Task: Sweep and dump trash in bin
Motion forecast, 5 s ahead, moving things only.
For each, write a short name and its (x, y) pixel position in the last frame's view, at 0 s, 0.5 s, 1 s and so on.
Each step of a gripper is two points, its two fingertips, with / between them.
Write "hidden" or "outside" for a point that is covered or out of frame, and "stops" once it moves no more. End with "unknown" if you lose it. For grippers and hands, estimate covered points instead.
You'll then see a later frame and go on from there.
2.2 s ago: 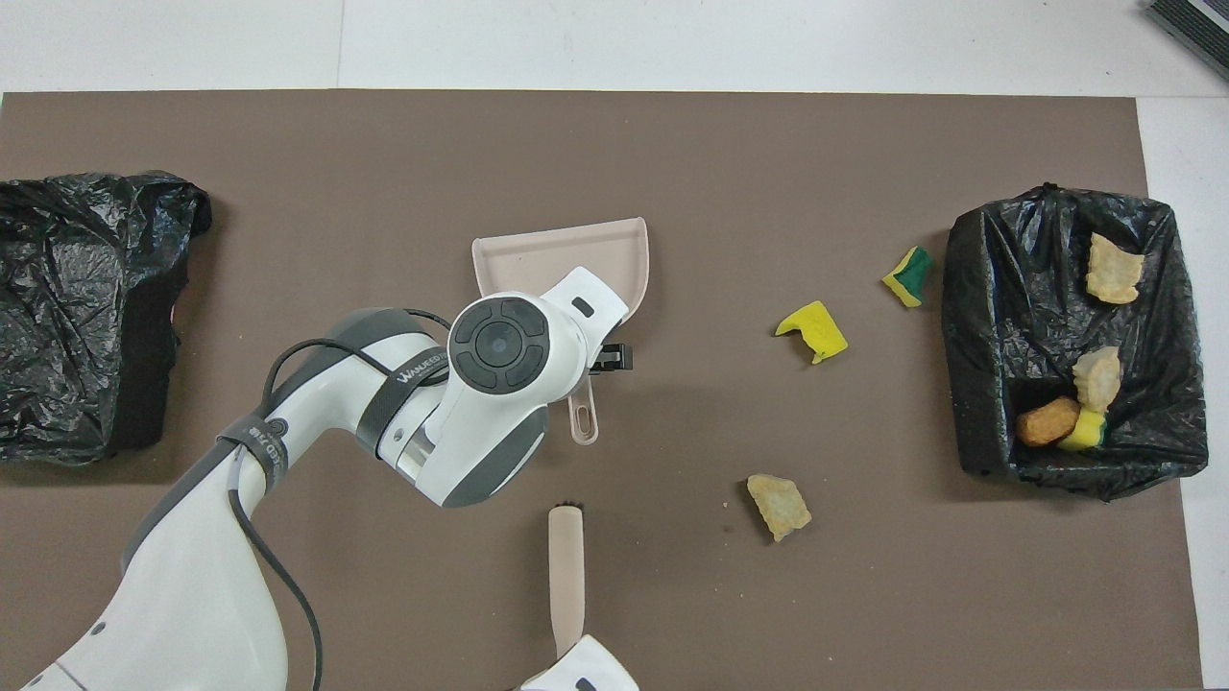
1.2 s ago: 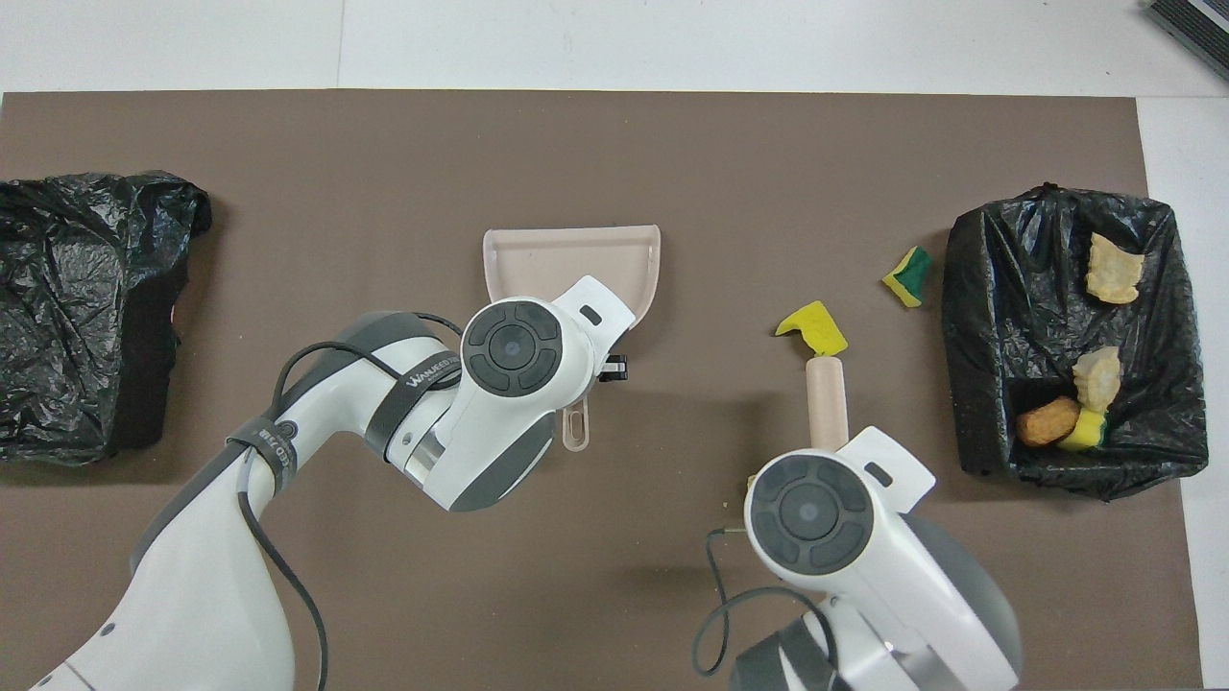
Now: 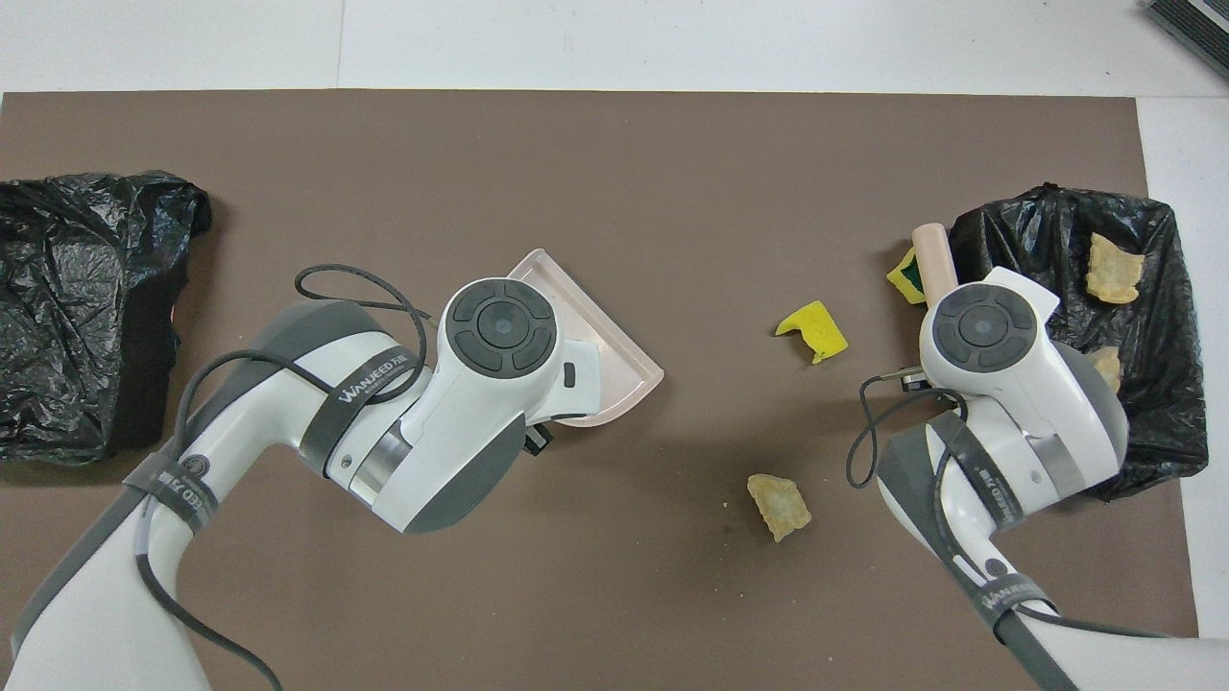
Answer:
beige dustpan: (557, 359) (557, 390) (561, 395) (564, 397) (565, 400) (558, 408) (555, 411) (555, 411) (554, 415) (556, 424) (554, 437)
beige hand brush: (951, 326) (874, 341) (851, 336) (850, 335) (797, 349) (703, 390) (657, 404) (710, 421) (788, 474) (819, 562) (786, 570)
yellow sponge scrap: (812, 330) (810, 331) (767, 352) (753, 359) (737, 360) (652, 391) (605, 412) (599, 416) (596, 422) (597, 434) (597, 451)
green and yellow sponge scrap: (908, 276) (841, 292) (787, 290) (768, 290) (746, 299) (658, 338) (612, 350) (595, 349) (591, 353) (599, 364) (602, 380)
tan bread piece: (778, 505) (778, 505) (778, 505) (778, 505) (778, 505) hidden hidden hidden (778, 505) (778, 505) (750, 486)
robot's left gripper: (503, 421)/(485, 402) (487, 436)/(475, 413) (488, 446)/(477, 423) (490, 442)/(481, 418) (490, 445)/(480, 422) (484, 457)/(474, 433) (480, 459)/(471, 436) (479, 459)/(470, 436) (477, 458)/(468, 434) (472, 457)/(467, 432) (472, 473)/(467, 448)
robot's right gripper: (971, 373)/(950, 377) (889, 391)/(868, 395) (845, 396)/(824, 402) (897, 379)/(877, 384) (822, 395)/(803, 400) (724, 440)/(706, 446) (672, 465)/(652, 469) (731, 474)/(710, 475) (803, 531)/(780, 528) (828, 633)/(806, 625) (792, 658)/(771, 651)

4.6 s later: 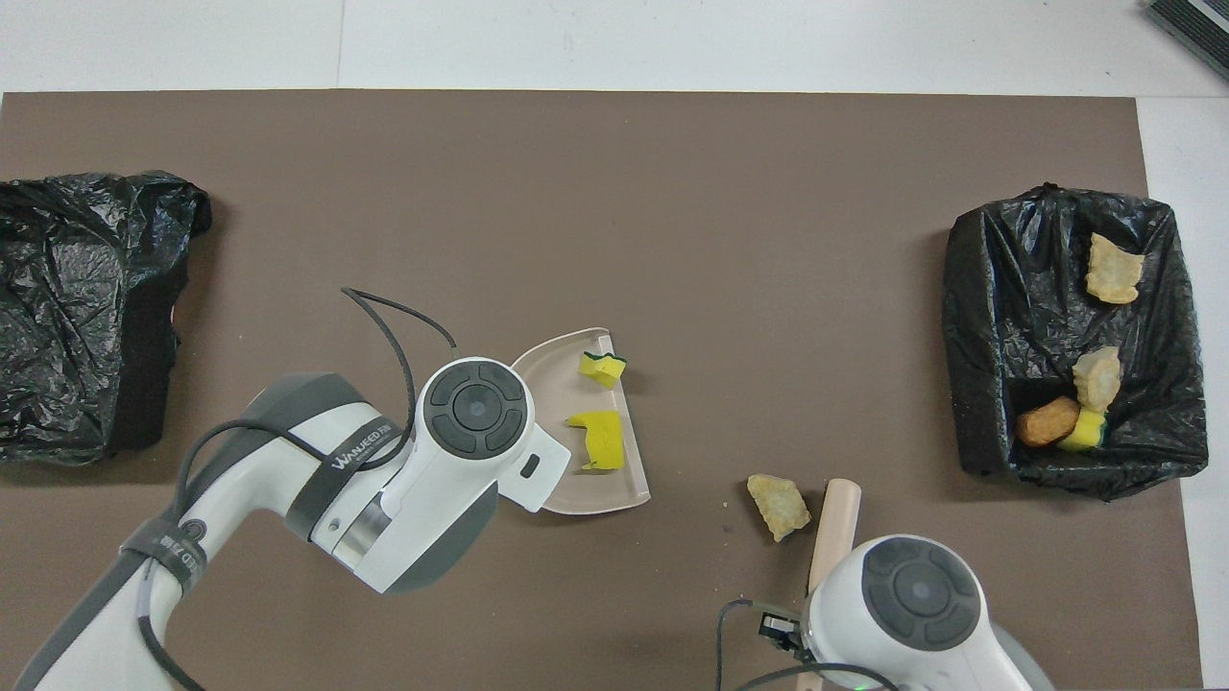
beige dustpan: (557, 426) (553, 440) (553, 441) (553, 441) (541, 440) (512, 420) stops
beige hand brush: (822, 583) (776, 566) (683, 508) (607, 507) (678, 526) (724, 527) (713, 525) (680, 496) (641, 460) (595, 430) (633, 455)
yellow sponge scrap: (597, 438) (597, 455) (595, 457) hidden (517, 437) (492, 427) (482, 428) (485, 433) stops
green and yellow sponge scrap: (601, 367) (603, 384) (600, 385) (592, 382) (594, 378) (581, 360) (573, 360) (576, 365) (575, 367) (551, 371) (576, 379)
tan bread piece: (778, 505) (743, 480) (640, 440) (551, 411) (545, 411) (519, 390) (511, 390) (514, 395) stops
robot's left gripper: (473, 458)/(468, 433) (471, 474)/(467, 449) (469, 475)/(465, 450) (467, 475)/(463, 450) (453, 465)/(450, 440) (414, 433)/(411, 408) (414, 444)/(412, 419) stops
robot's right gripper: (826, 652)/(803, 645) (780, 640)/(759, 634) (689, 564)/(668, 564) (625, 568)/(605, 572) (706, 594)/(684, 599) (766, 599)/(743, 605) (753, 595)/(731, 601) (697, 584)/(676, 590) (662, 505)/(642, 510) (612, 485)/(591, 488) (659, 516)/(637, 519)

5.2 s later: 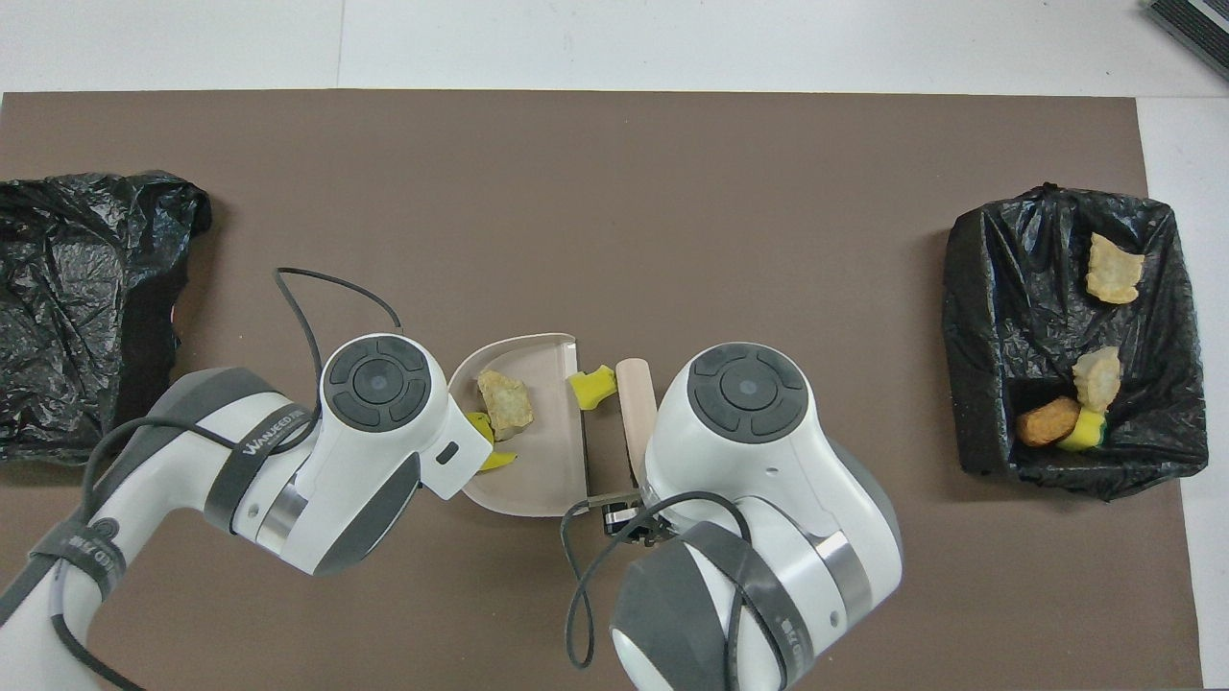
beige dustpan: (505, 426) (505, 426) (505, 426) (505, 426) (503, 425) (479, 413) (459, 404) (443, 401) (434, 398) stops
beige hand brush: (647, 466) (661, 477) (674, 480) (647, 483) (572, 503) (611, 503) (634, 502) (632, 497) (620, 491) (542, 508) (487, 518)
yellow sponge scrap: (482, 440) (482, 440) (482, 440) (482, 440) (480, 439) (456, 429) (436, 422) (422, 420) (414, 419) stops
green and yellow sponge scrap: (592, 386) (599, 398) (605, 405) (588, 424) (527, 457) (556, 433) (572, 419) (565, 415) (556, 401) (490, 367) (415, 357)
tan bread piece: (503, 401) (503, 401) (503, 401) (503, 401) (501, 400) (479, 388) (460, 379) (446, 378) (437, 376) stops
robot's left gripper: (413, 442)/(413, 417) (410, 441)/(410, 416) (413, 442)/(413, 417) (414, 443)/(414, 418) (414, 443)/(414, 418) (410, 436)/(410, 412) (354, 414)/(354, 388) (346, 417)/(346, 391) stops
robot's right gripper: (673, 531)/(651, 534) (687, 555)/(665, 558) (700, 543)/(680, 546) (684, 530)/(664, 534) (585, 561)/(564, 563) (620, 569)/(599, 570) (652, 569)/(631, 571) (653, 564)/(632, 566) (639, 543)/(619, 544) (558, 569)/(537, 571) (470, 577)/(447, 573)

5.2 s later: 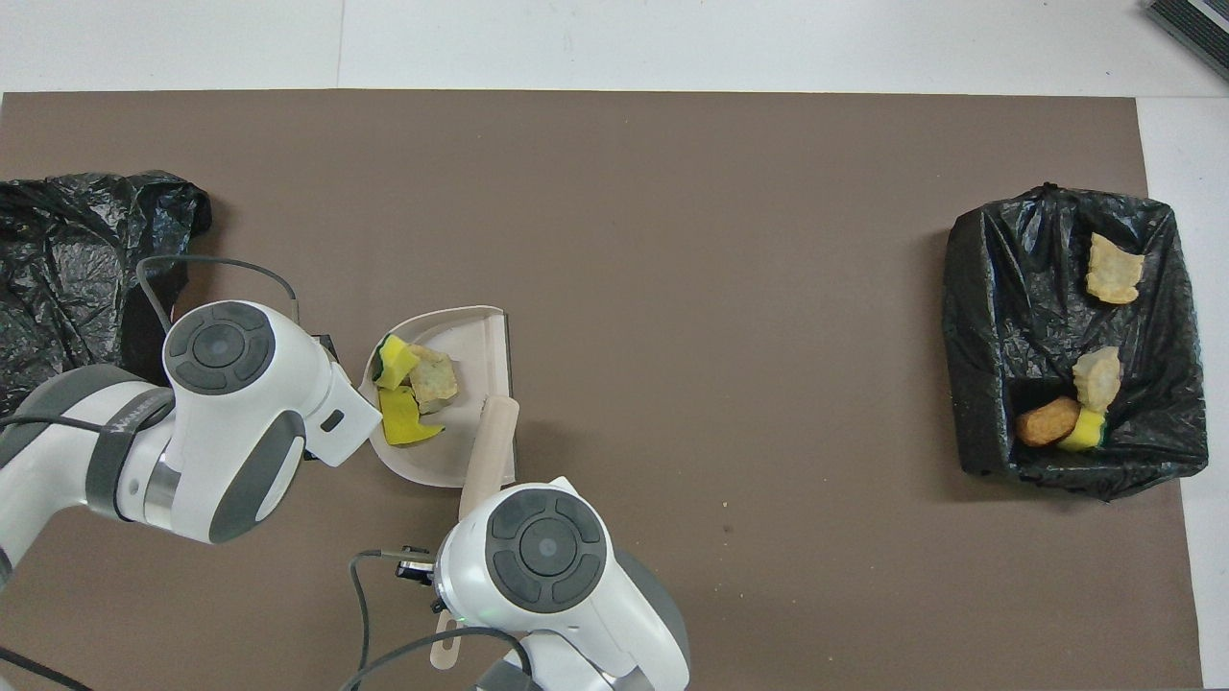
beige dustpan: (428, 397) (381, 382) (240, 347) (94, 330) (14, 326) (4, 322) hidden hidden hidden hidden (12, 288)
beige hand brush: (476, 518) (546, 543) (571, 569) (584, 574) stops
yellow sponge scrap: (407, 417) (358, 399) (218, 367) (86, 355) hidden hidden hidden hidden hidden (2, 332) hidden
green and yellow sponge scrap: (394, 361) (337, 343) (187, 305) (40, 290) hidden hidden (6, 288) (8, 279) (7, 277) (6, 273) hidden
tan bread piece: (430, 376) (383, 357) (246, 323) (94, 308) (2, 311) hidden (77, 303) stops
robot's left gripper: (336, 415)/(336, 390) (286, 397)/(286, 373) (138, 362)/(139, 335) outside outside outside outside outside outside outside outside
robot's right gripper: (471, 581)/(448, 577) (555, 612)/(532, 610) (589, 643)/(568, 645) (610, 626)/(543, 629) (669, 547)/(583, 553) (797, 450)/(702, 467) (954, 364)/(863, 394) (1114, 333)/(1018, 349) (1201, 328)/(1102, 327) (1186, 331)/(1082, 325) (1193, 346)/(1087, 338)

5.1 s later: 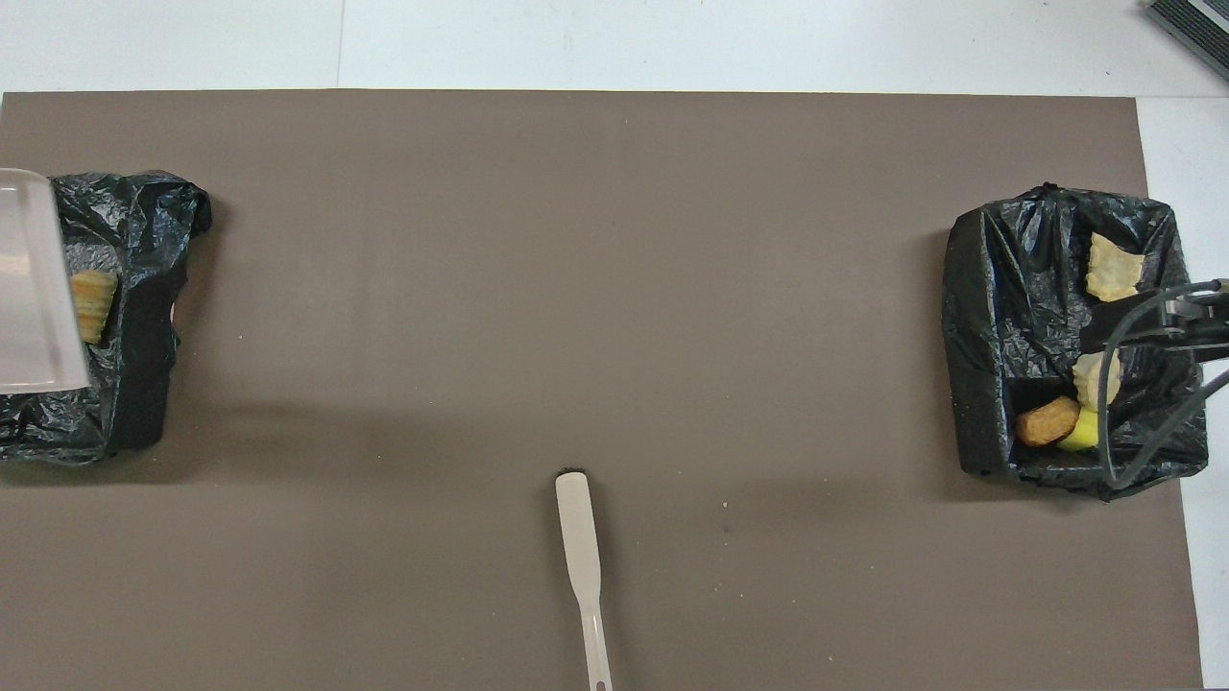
beige dustpan: (12, 288) (156, 274) (316, 270) (437, 257) (516, 258) (549, 265) (565, 274) stops
robot's left gripper: outside (28, 323)/(13, 296) (258, 341)/(235, 324) (422, 334)/(397, 328) (521, 329)/(496, 327) (559, 330)/(535, 331) (580, 335)/(556, 336) (593, 327)/(546, 329) (549, 300)/(473, 308) (345, 313)/(252, 307) (181, 339)/(72, 330)
robot's right gripper: (1195, 347)/(1089, 340) (1186, 354)/(1079, 348) (1165, 330)/(1058, 327) stops

